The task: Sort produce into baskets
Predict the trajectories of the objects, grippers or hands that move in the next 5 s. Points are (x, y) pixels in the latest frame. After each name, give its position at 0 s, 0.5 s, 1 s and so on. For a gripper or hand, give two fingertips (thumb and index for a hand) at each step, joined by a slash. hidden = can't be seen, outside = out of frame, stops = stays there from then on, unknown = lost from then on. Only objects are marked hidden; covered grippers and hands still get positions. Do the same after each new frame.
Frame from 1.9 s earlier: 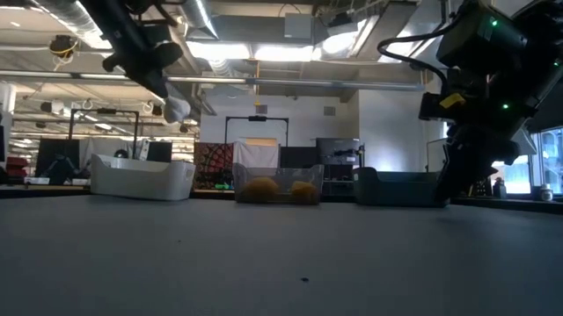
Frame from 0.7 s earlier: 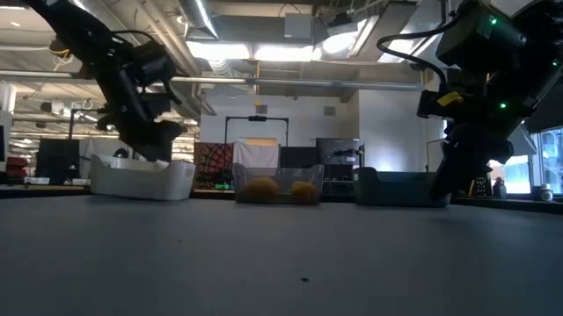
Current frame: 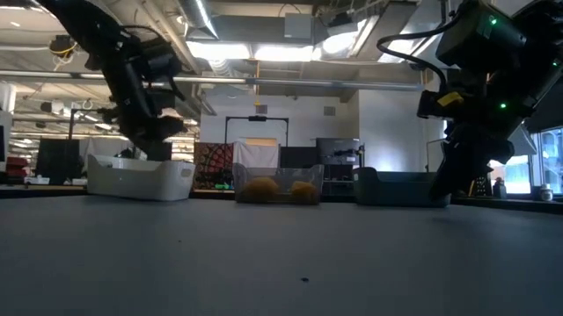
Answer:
robot's left gripper: (152, 155)/(160, 158) (171, 126)/(178, 127) (168, 112)/(170, 102) (178, 79)/(179, 61) outside outside outside (81, 27)/outside outside outside outside

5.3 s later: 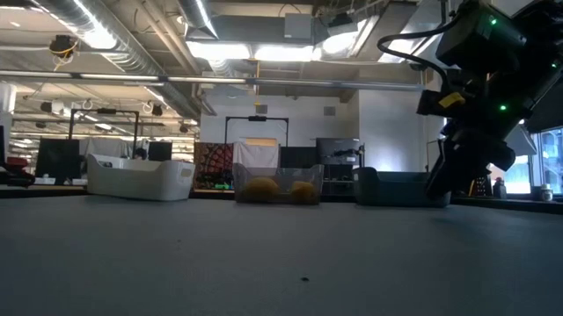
green lime: hidden (59, 95) (202, 46) (275, 7) hidden hidden hidden (353, 31) (378, 70) (399, 108) (405, 143)
robot's left gripper: outside outside (217, 53)/(212, 37) outside outside outside outside outside outside outside outside
robot's right gripper: (428, 196)/(427, 189) (417, 189)/(416, 186) (372, 122)/(367, 124) (332, 37)/(328, 51) outside outside outside/(315, 2) (349, 37)/(350, 41) (370, 83)/(374, 84) (399, 113)/(404, 112) (403, 149)/(410, 149)

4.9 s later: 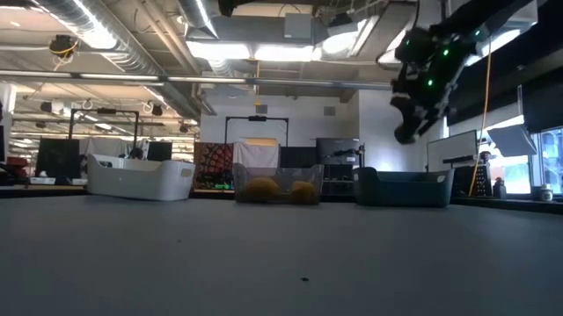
green lime: (406, 134) (405, 161) hidden hidden hidden hidden hidden hidden hidden hidden hidden
robot's left gripper: outside outside outside (263, 15)/outside (228, 11)/outside (140, 46)/outside outside outside outside outside (195, 88)/(205, 74)
robot's right gripper: (403, 140)/(409, 139) (405, 175)/(413, 174) (402, 176)/(415, 175) (389, 146)/(394, 153) (396, 134)/(392, 144) (399, 121)/(391, 130) (389, 126)/(384, 128) (391, 126)/(386, 129) (391, 126)/(386, 129) (417, 137)/(410, 141) (452, 170)/(441, 168)

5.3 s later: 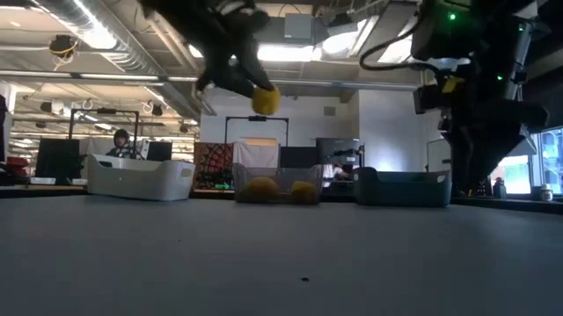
yellow lemon: (266, 99) (276, 143) (284, 187) stops
orange-yellow oval fruit: hidden hidden hidden hidden hidden hidden (360, 121) (306, 138) (290, 173) (284, 187) (284, 188)
smartphone: hidden hidden hidden hidden (382, 166) (384, 164) (382, 157) (378, 147) (376, 143) hidden hidden
hand on the left: outside outside outside outside (382, 163)/(387, 165) (385, 160)/(391, 162) (381, 153)/(388, 157) (375, 145)/(383, 149) (370, 140)/(381, 145) (366, 136)/(377, 140) (361, 132)/(371, 134)
robot's left gripper: (259, 97)/(269, 90) (272, 148)/(281, 146) (276, 148)/(291, 141) (290, 134)/(304, 124) (296, 116)/(310, 104) (270, 67)/(280, 48) (254, 72)/(266, 58) stops
robot's right gripper: (470, 186)/(457, 182) (509, 193)/(494, 192) outside outside outside outside/(545, 129) (348, 115)/(351, 115) (309, 140)/(316, 142) (299, 138)/(313, 146) stops

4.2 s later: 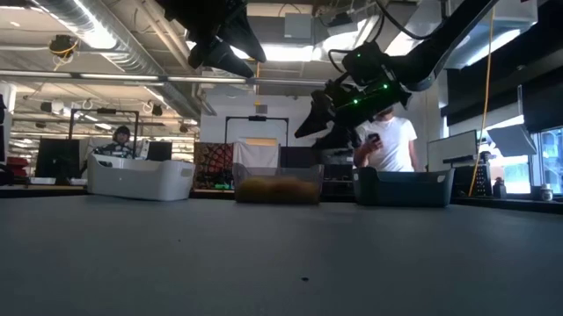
smartphone: (375, 141) hidden hidden hidden hidden (368, 37) (366, 35) (367, 35) (369, 35) (369, 39) (356, 59)
hand on the left: (369, 139)/(380, 143) (364, 134)/(374, 138) (359, 130)/(368, 132) outside outside (353, 33)/(381, 31) (351, 33)/(380, 31) (351, 31)/(381, 28) (352, 28)/(383, 26) (354, 31)/(380, 28) (347, 52)/(360, 51)
hand on the right: outside outside outside (466, 197)/(473, 205) (481, 198)/(488, 208) (499, 200)/(507, 211) (502, 200)/(511, 211) (503, 200)/(513, 211) (506, 200)/(515, 211) (505, 200)/(513, 211) outside
robot's left gripper: (253, 75)/(265, 61) (253, 75)/(265, 61) (253, 75)/(265, 61) (253, 75)/(265, 61) (254, 74)/(267, 59) (261, 66)/(274, 49) (261, 64)/(273, 48) (263, 57)/(273, 40) (260, 79)/(266, 63) (257, 73)/(263, 52) (256, 71)/(262, 48)
robot's right gripper: (297, 136)/(313, 148) (298, 138)/(313, 148) (298, 138)/(314, 148) (298, 139)/(314, 148) (298, 139)/(314, 148) (296, 134)/(312, 146) (305, 134)/(309, 147) (366, 150)/(352, 161) (491, 162)/(444, 177) outside outside

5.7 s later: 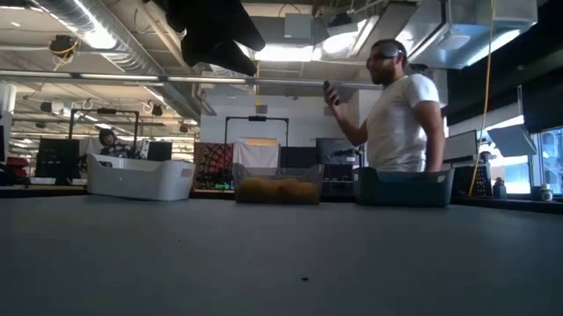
greyish elongated vegetable: hidden hidden (435, 84) (344, 62) (305, 47) (284, 42) (270, 42) (268, 41) (266, 35) (224, 25) (155, 25)
smartphone: (332, 93) (338, 159) (295, 145) (235, 131) (150, 117) hidden hidden hidden hidden hidden hidden
hand on the left: (333, 89)/(325, 90) (343, 154)/(334, 157) (297, 140)/(292, 146) (238, 127)/(230, 131) (155, 112)/(146, 116) outside outside outside outside outside outside
hand on the right: outside (380, 169)/(380, 178) (325, 184)/(327, 195) outside (202, 191)/(208, 201) (113, 185)/(111, 195) outside outside outside outside outside
robot's left gripper: (256, 71)/(262, 49) (260, 66)/(267, 42) (284, 45)/(293, 17) (333, 65)/(352, 31) (350, 48)/(361, 23) (317, 67)/(322, 61) (304, 51)/(309, 45) (303, 53)/(308, 46) (302, 51)/(307, 44) (262, 38)/(266, 32) (190, 50)/(195, 46)
robot's right gripper: outside outside (435, 102)/(430, 104) (357, 54)/(356, 55) (349, 44)/(348, 46) (349, 76)/(349, 73) (346, 83)/(347, 79) stops

